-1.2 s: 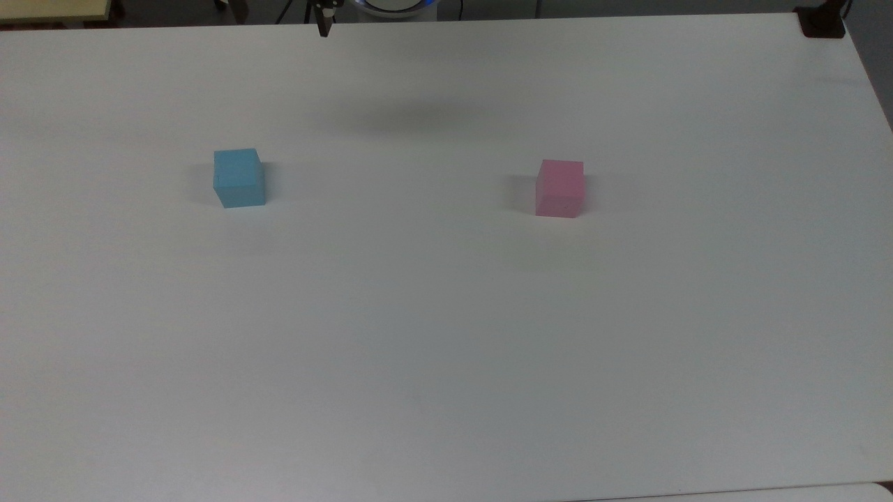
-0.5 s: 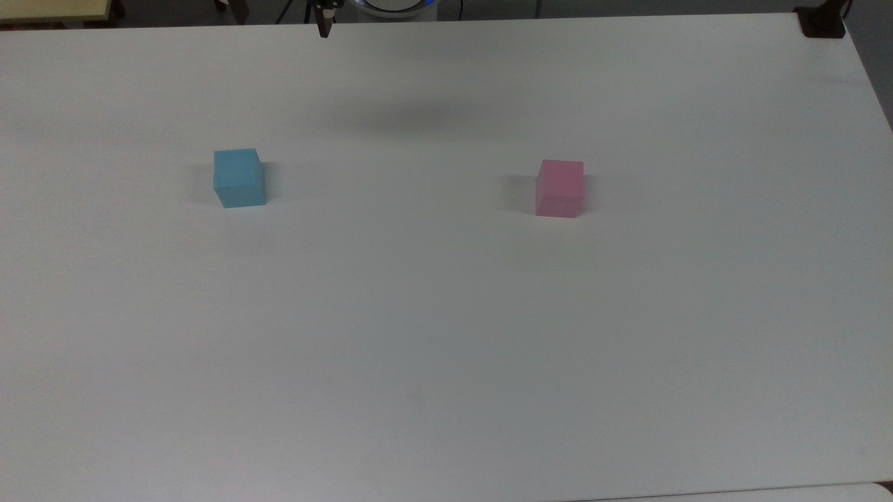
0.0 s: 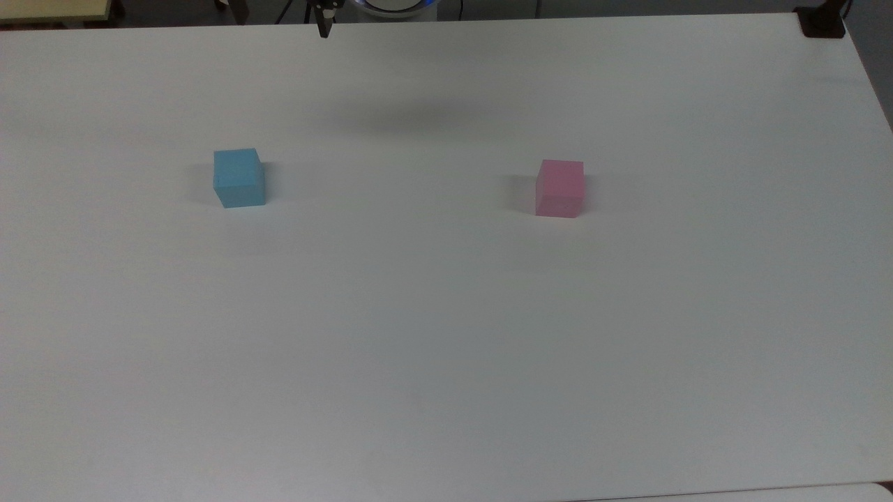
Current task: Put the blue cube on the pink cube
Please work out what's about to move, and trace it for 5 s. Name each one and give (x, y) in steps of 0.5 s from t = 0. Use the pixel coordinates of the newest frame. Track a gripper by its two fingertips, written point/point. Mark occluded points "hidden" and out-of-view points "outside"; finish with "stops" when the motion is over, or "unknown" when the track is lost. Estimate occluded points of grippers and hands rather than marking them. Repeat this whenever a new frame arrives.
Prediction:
blue cube: (239, 177) (239, 177) (239, 177) (239, 177) (239, 177) (247, 175) (345, 133) (494, 123) (565, 147) (572, 162) (570, 166)
black robot gripper: (241, 24)/(324, 36) (224, 28)/(311, 35) (187, 50)/(271, 49) (182, 113)/(255, 114) (200, 154)/(261, 155) (220, 172)/(270, 173) (320, 128)/(368, 130) (467, 119)/(518, 119) (540, 144)/(589, 143) (546, 159)/(596, 158) (538, 159)/(600, 161)

